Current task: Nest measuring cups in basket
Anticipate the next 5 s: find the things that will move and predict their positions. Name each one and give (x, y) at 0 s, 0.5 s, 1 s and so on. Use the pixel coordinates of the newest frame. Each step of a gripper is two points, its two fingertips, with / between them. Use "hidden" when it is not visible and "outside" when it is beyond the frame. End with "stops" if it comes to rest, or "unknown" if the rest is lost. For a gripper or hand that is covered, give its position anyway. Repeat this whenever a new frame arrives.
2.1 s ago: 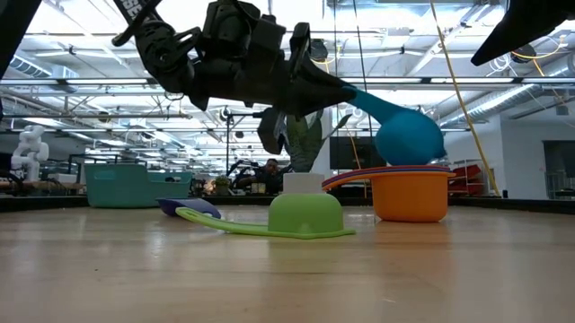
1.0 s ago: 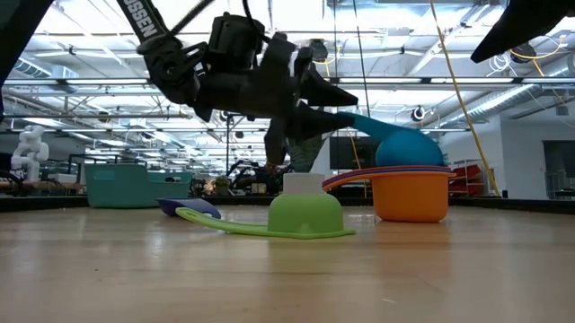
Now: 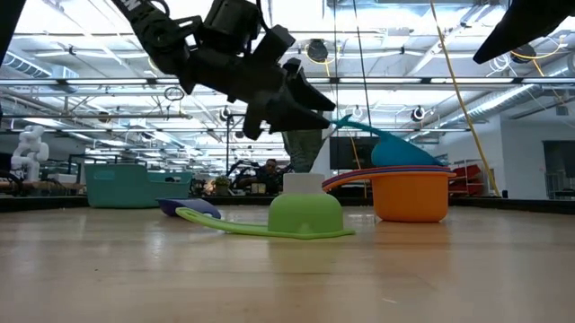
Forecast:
teal measuring cup: (400, 151) (396, 164) (394, 175) stops
robot's left gripper: (337, 107)/(331, 124) (331, 115)/(325, 126) (330, 109)/(331, 105) (337, 154)/(335, 153) (342, 176)/(340, 177) (347, 192)/(349, 196) (353, 190)/(355, 191) (339, 164)/(346, 168) (223, 159)/(197, 160) (82, 161)/(24, 167) outside
robot's right gripper: (477, 58)/(477, 58) (477, 58)/(477, 58) (476, 56)/(476, 56) (477, 57)/(477, 57) (478, 57)/(478, 57) (484, 60)/(484, 60) (484, 60)/(484, 60) (484, 60)/(484, 60) (481, 54)/(481, 54) (476, 50)/(476, 50) (471, 36)/(471, 36)

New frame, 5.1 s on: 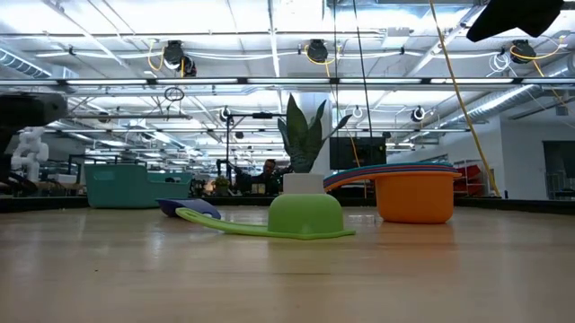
yellow measuring cup: hidden hidden hidden hidden (189, 54) (280, 47) (371, 39) (406, 70) (403, 100) (400, 145) (398, 161)
robot's left gripper: outside outside outside (16, 189)/outside (221, 91)/(199, 90) (338, 47)/(341, 43) (396, 72)/(405, 65) (392, 118)/(400, 116) (385, 141)/(391, 143) (382, 149)/(388, 153) (378, 148)/(386, 156)
robot's right gripper: (471, 36)/(471, 36) (472, 36)/(472, 36) (475, 37)/(475, 37) (474, 36)/(474, 36) (505, 30)/(505, 30) outside outside outside outside stops

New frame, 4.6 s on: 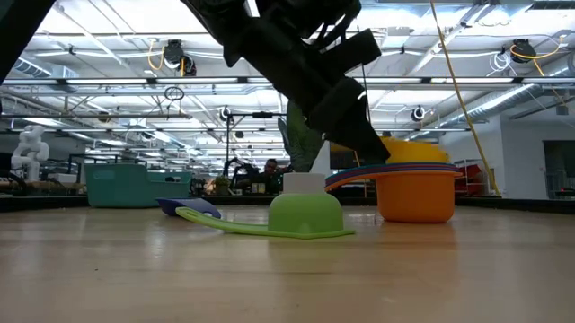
yellow measuring cup: (400, 154) (398, 162) (397, 168) stops
green measuring cup: (289, 218) (289, 218) (289, 218) (289, 218) (289, 218) (289, 218) (289, 218) (289, 218) (296, 219) (359, 177) (375, 83)
robot's left gripper: (380, 149)/(386, 155) (377, 150)/(385, 157) (364, 120)/(375, 115) (278, 122)/(277, 118) (226, 164)/(217, 165) (187, 164)/(149, 181) (198, 179)/(158, 206) (206, 204)/(167, 229) (211, 226)/(194, 238) (276, 160)/(275, 160) (316, 56)/(315, 56)
robot's right gripper: outside outside outside outside outside (539, 90)/(539, 90) (501, 100)/(501, 100) (490, 101)/(490, 101) (489, 100)/(489, 100) (481, 96)/(481, 96) (458, 49)/(458, 49)

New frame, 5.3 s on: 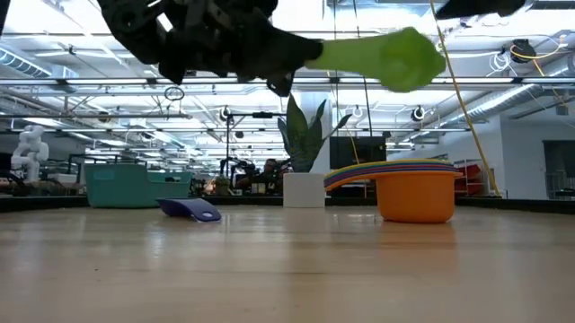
green measuring cup: (385, 59) (389, 101) (394, 129) (395, 142) (393, 152) (391, 162) stops
robot's left gripper: (322, 48)/(321, 47) (340, 94)/(340, 93) (342, 116)/(342, 114) (344, 116)/(344, 111) (340, 138)/(341, 133) (338, 155)/(340, 138) (346, 152)/(348, 135) (345, 158)/(355, 145) (334, 177)/(346, 173) (335, 180)/(342, 178) (340, 177)/(344, 172)
robot's right gripper: (440, 16)/(440, 16) outside outside outside outside outside outside outside stops

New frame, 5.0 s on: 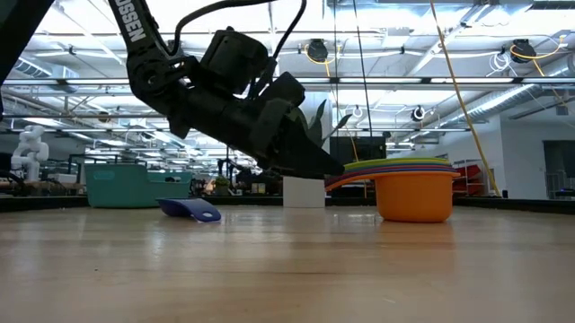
dark purple measuring cup: (188, 209) (188, 209) (188, 209) (188, 209) (183, 209) (162, 208) (162, 208) (166, 205) (188, 188) (215, 169) (251, 132)
robot's left gripper: (340, 177)/(344, 172) (328, 188)/(335, 188) (271, 181)/(265, 181) (220, 194)/(202, 207) (214, 205)/(197, 211) (130, 218)/(100, 224) (141, 166)/(144, 171) (135, 202)/(143, 208) (140, 216)/(151, 222) (172, 203)/(176, 205) (237, 141)/(241, 138)

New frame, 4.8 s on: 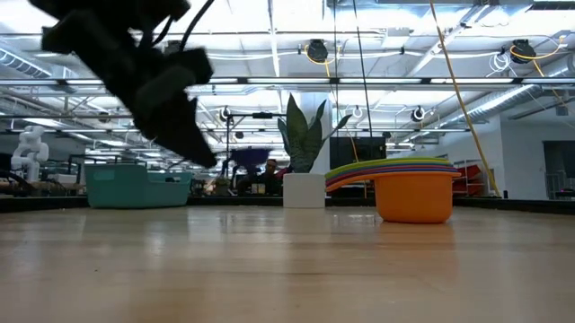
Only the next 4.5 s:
teal measuring cup: (395, 175) (395, 175) (395, 175) (395, 175) (392, 175) (361, 175) (342, 175) stops
yellow measuring cup: (394, 170) (394, 170) (394, 170) (394, 170) (391, 170) (360, 170) (342, 170) stops
green measuring cup: (392, 166) (392, 166) (392, 166) (392, 166) (388, 166) (358, 166) (339, 166) stops
dark purple measuring cup: (231, 158) (281, 92) (291, 78) (296, 72) (299, 66) (309, 54) (321, 69) (333, 103) (344, 136) (342, 157)
orange measuring cup: (405, 194) (405, 194) (405, 194) (405, 194) (402, 194) (370, 194) (351, 194) stops
blue measuring cup: (398, 184) (398, 184) (398, 184) (398, 184) (395, 184) (364, 184) (345, 184) stops
pinkish red measuring cup: (397, 179) (397, 179) (397, 179) (397, 179) (394, 179) (363, 179) (344, 179) stops
robot's left gripper: (210, 170)/(214, 168) (261, 109)/(264, 104) (273, 96)/(276, 90) (277, 90)/(278, 84) (279, 88)/(278, 81) (282, 82)/(281, 74) (303, 95)/(303, 87) (316, 121)/(314, 115) (326, 162)/(322, 162) (323, 161)/(318, 162)
robot's right gripper: outside outside (490, 87)/(490, 87) (492, 189)/(492, 189) (461, 194)/(461, 194) (420, 211)/(420, 211) (410, 196)/(410, 196) (428, 151)/(428, 151) (442, 162)/(442, 162) (447, 161)/(447, 161)

